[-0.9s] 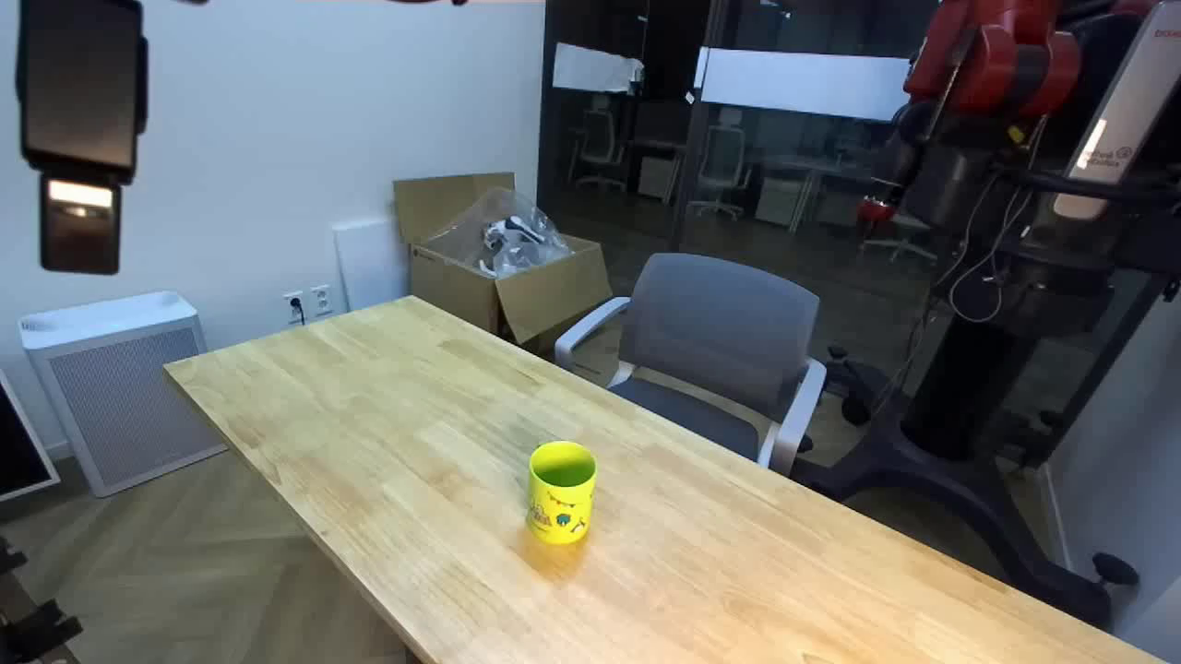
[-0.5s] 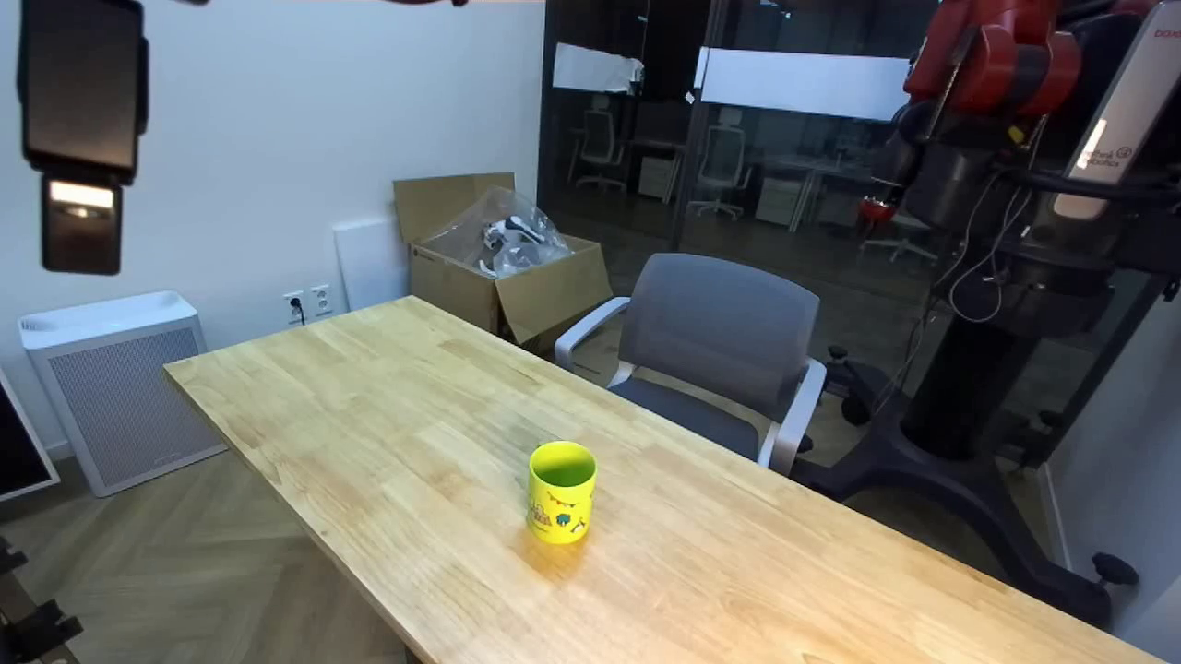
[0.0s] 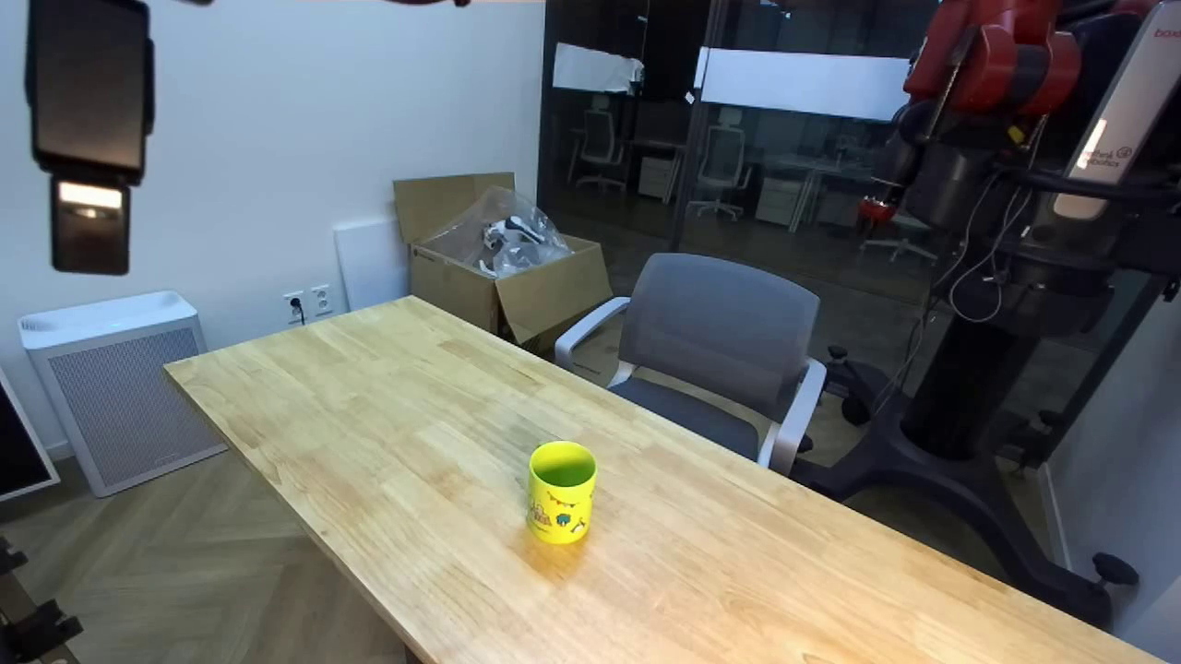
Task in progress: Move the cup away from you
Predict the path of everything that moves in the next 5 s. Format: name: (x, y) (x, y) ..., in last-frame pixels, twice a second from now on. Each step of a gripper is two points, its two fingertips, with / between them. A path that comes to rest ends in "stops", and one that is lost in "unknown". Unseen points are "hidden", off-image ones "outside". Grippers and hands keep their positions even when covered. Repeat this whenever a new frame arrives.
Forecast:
gripper: (98, 266)/(101, 213) (431, 262)/(387, 224) (563, 304)/(504, 268) (599, 313)/(530, 280) (662, 376)/(581, 354) (661, 384)/(582, 365) (652, 398)/(577, 384) (628, 388)/(561, 378) (606, 408)/(540, 394) (576, 459)/(511, 441) (586, 461)/(520, 453)

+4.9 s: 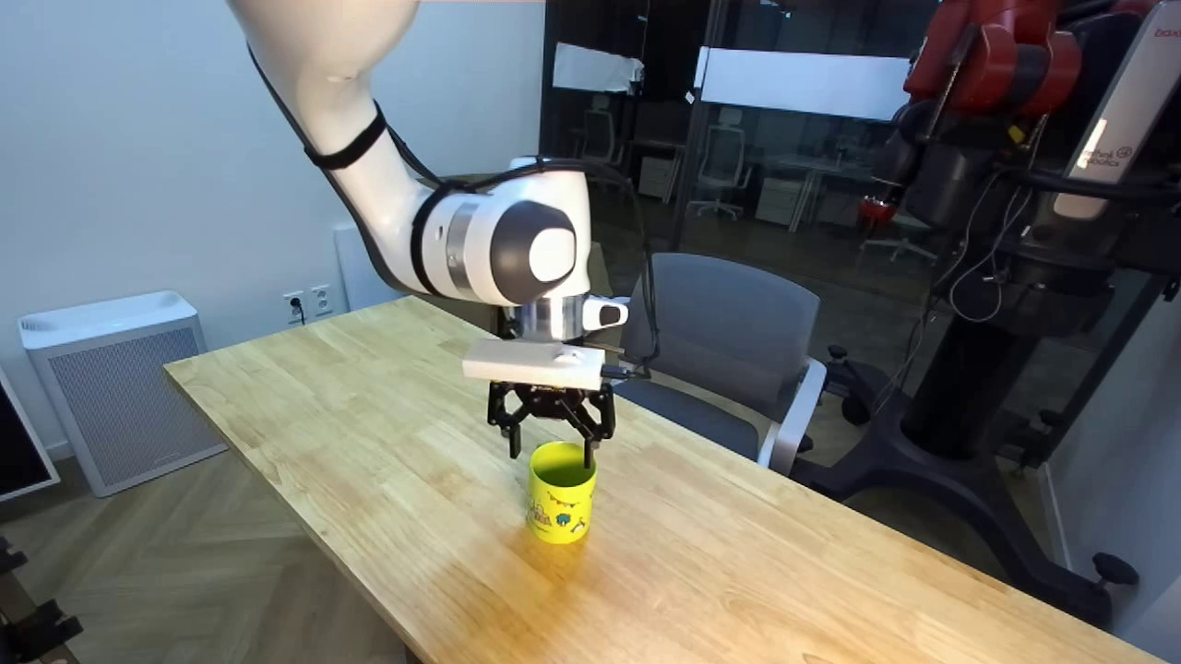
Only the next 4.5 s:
yellow-green patterned cup: (561, 492) (561, 492) (561, 492) (561, 492) (562, 486) (569, 441) (565, 403) (553, 410) (552, 419) (562, 415)
gripper: (587, 463)/(520, 454) (574, 452)/(509, 444) (564, 461)/(504, 450) (552, 479)/(524, 473) (540, 475)/(534, 474) (545, 436)/(538, 435) (544, 388)/(538, 388) (529, 399)/(523, 398) (528, 414)/(522, 413) (544, 407)/(538, 406)

